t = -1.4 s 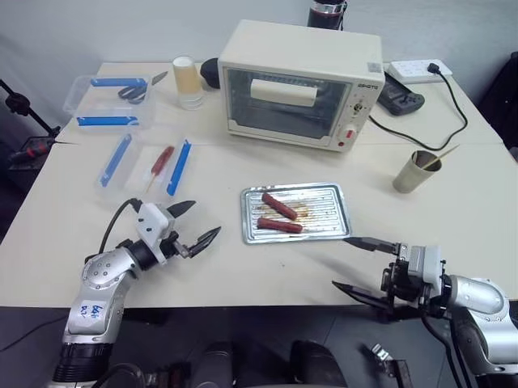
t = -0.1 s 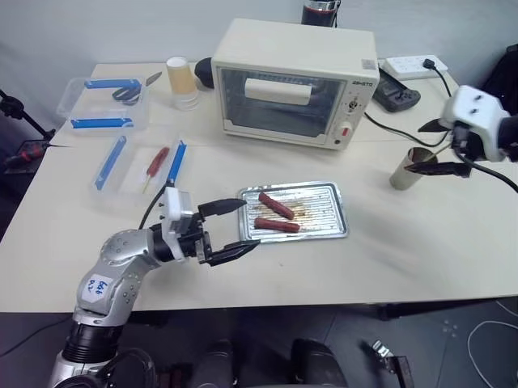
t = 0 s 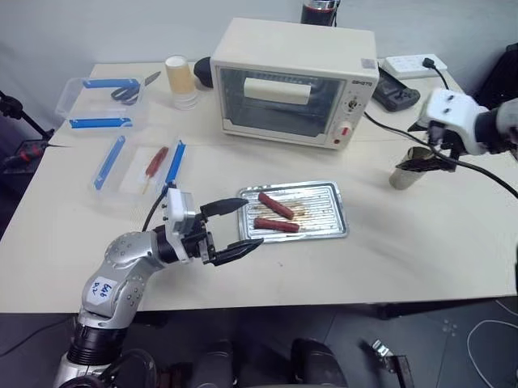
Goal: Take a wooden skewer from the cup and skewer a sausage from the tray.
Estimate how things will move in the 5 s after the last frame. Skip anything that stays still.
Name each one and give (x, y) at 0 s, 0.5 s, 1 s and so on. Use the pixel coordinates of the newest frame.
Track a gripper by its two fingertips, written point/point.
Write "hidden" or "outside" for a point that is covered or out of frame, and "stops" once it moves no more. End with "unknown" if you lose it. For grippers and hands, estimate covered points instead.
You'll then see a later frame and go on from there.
wooden skewer: (430, 158) (426, 153) (423, 148) (418, 121) (333, 148) (312, 156) (313, 156) (313, 159) (314, 155) (316, 148) (307, 137)
left gripper: (248, 201)/(264, 239) (247, 198)/(264, 236) (245, 196)/(263, 232) (244, 189)/(264, 226) (270, 155)/(294, 192) (294, 141)/(311, 165) (304, 148)/(313, 161) (306, 151)/(317, 166) (307, 149)/(318, 164) (309, 151)/(316, 158) (296, 148)/(303, 152)
right gripper: (407, 130)/(394, 167) (408, 126)/(400, 149) (409, 121)/(406, 132) (413, 96)/(413, 100) (347, 109)/(349, 114) (321, 123)/(323, 128) (317, 123)/(318, 129) (316, 123)/(318, 129) (316, 119)/(317, 124) (316, 112)/(319, 117) (329, 115)/(331, 121)

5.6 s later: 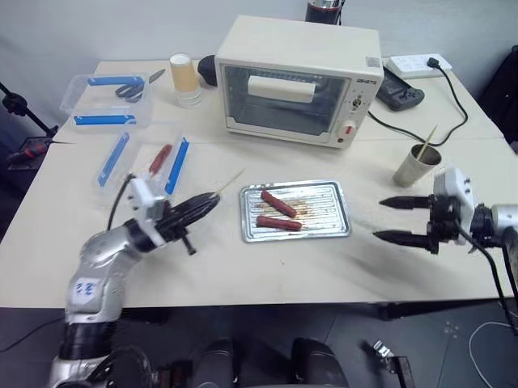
wooden skewer: (223, 188) (196, 208) (180, 220) (184, 219) (188, 218) (200, 229) (224, 239) (231, 240) (237, 241) (238, 240) (243, 241)
left gripper: (216, 193)/(220, 197) (191, 214)/(195, 217) (175, 227)/(180, 230) (179, 224)/(184, 228) (184, 222)/(189, 226) (195, 232)/(199, 236) (219, 240)/(223, 246) (224, 240)/(228, 246) (228, 242)/(232, 248) stops
right gripper: (379, 203)/(372, 234) (317, 200)/(312, 234) (273, 202)/(268, 234) (267, 208)/(263, 231) (261, 214)/(258, 227) (264, 213)/(261, 224) (270, 219)/(270, 230) (271, 220)/(271, 232) (270, 222)/(270, 234) stops

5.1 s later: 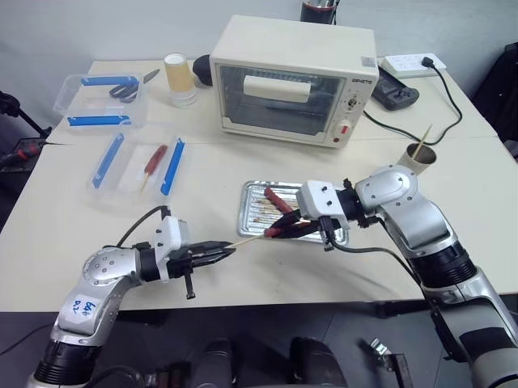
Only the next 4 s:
wooden skewer: (244, 242) (250, 242) (262, 240) (277, 233) (243, 215) (210, 197) (165, 166) (146, 156) (144, 171)
red sausage: (287, 229) (286, 231) (290, 230) (297, 226) (262, 204) (227, 182) (177, 145) (155, 136) (148, 153)
left gripper: (232, 243)/(236, 249) (236, 243)/(240, 249) (247, 240)/(249, 246) (261, 233)/(264, 239) (230, 219)/(233, 225) (198, 205)/(202, 210) (157, 180)/(163, 183) (143, 161)/(148, 162) (147, 187)/(160, 203)
right gripper: (270, 226)/(272, 237) (270, 230)/(272, 240) (275, 230)/(278, 239) (281, 226)/(283, 235) (301, 211)/(301, 234) (321, 196)/(319, 232) (347, 165)/(335, 209) (356, 152)/(332, 197) (349, 171)/(329, 218)

